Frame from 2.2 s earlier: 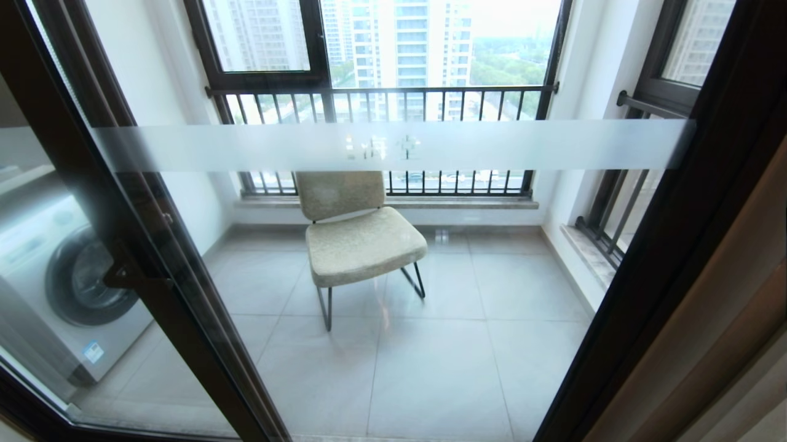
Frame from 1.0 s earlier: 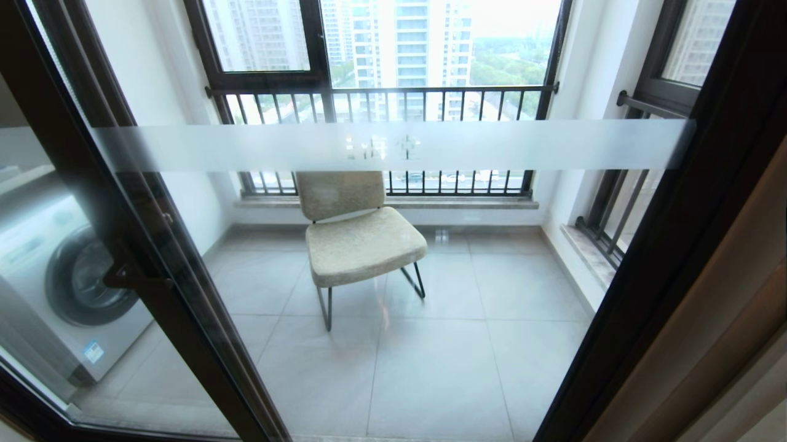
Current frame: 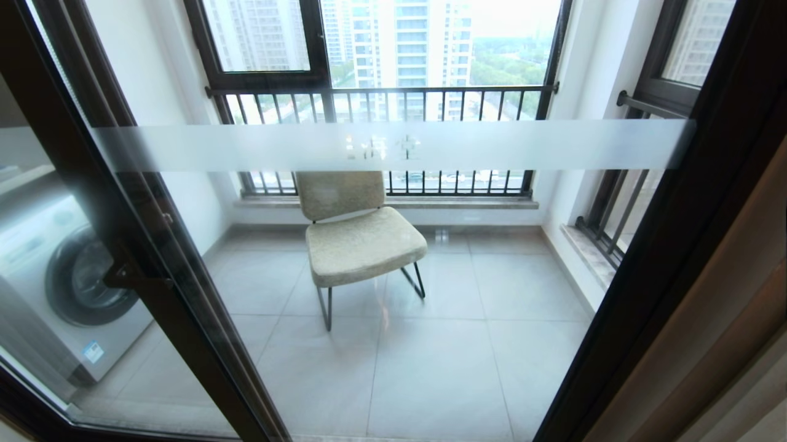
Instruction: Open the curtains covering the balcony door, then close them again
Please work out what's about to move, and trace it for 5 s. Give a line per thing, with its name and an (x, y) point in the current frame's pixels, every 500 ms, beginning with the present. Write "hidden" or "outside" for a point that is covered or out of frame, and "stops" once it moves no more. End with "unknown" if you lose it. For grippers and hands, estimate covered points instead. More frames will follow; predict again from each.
beige sheer curtain: (733, 357) (733, 357) (733, 357) (733, 357) (733, 357) (733, 357) (733, 357) (733, 356) (729, 347) (717, 321) (698, 291)

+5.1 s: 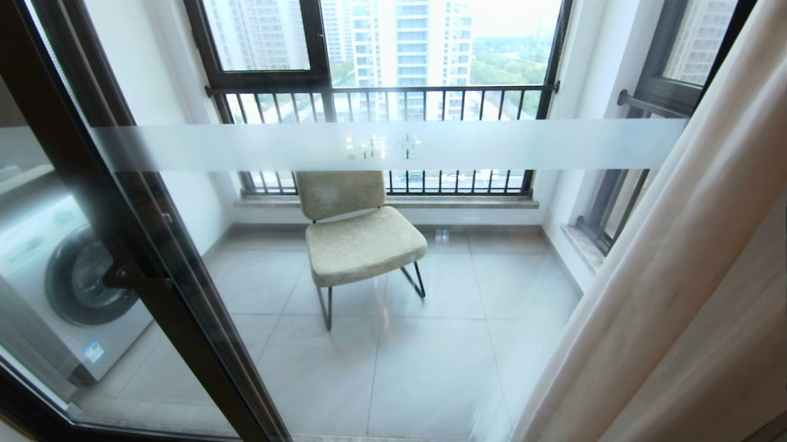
beige sheer curtain: (692, 282) (695, 285) (704, 300) (710, 316) (713, 320) (711, 316) (710, 311) (707, 293) (699, 279) (695, 275) (694, 274)

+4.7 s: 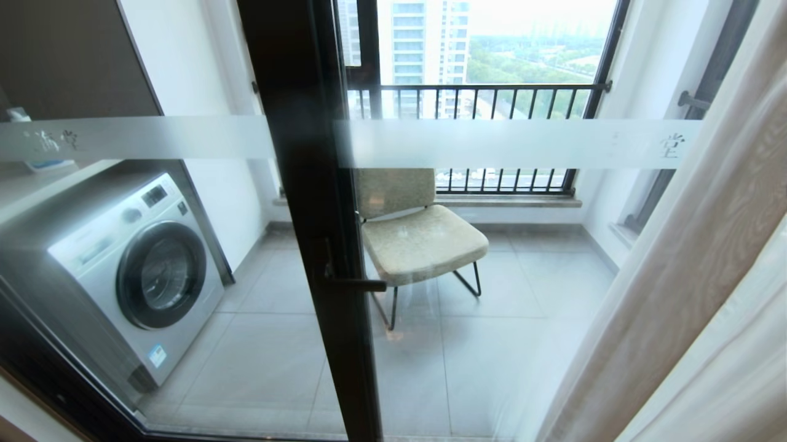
beige sheer curtain: (695, 275) (694, 273) (694, 273) (694, 273) (695, 275) (696, 278) (698, 282) (694, 277) (687, 268) (680, 259) (666, 244)

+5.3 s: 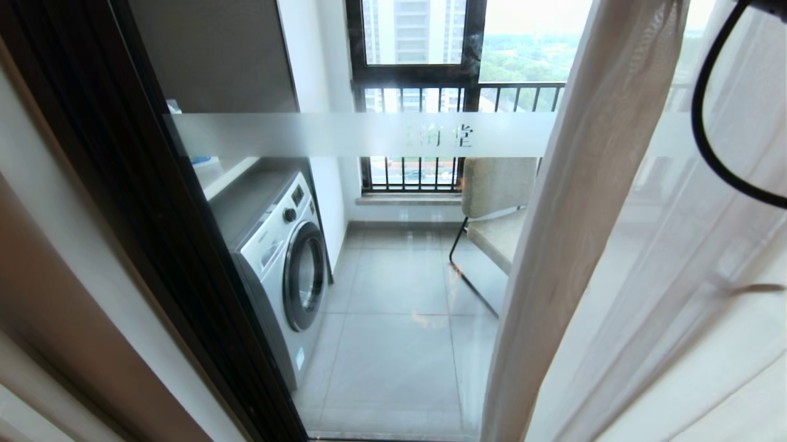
beige sheer curtain: (658, 236) (653, 243) (664, 250) (684, 286) (724, 346) (723, 343) (721, 339) (713, 322) (705, 306) (707, 308) (711, 316)

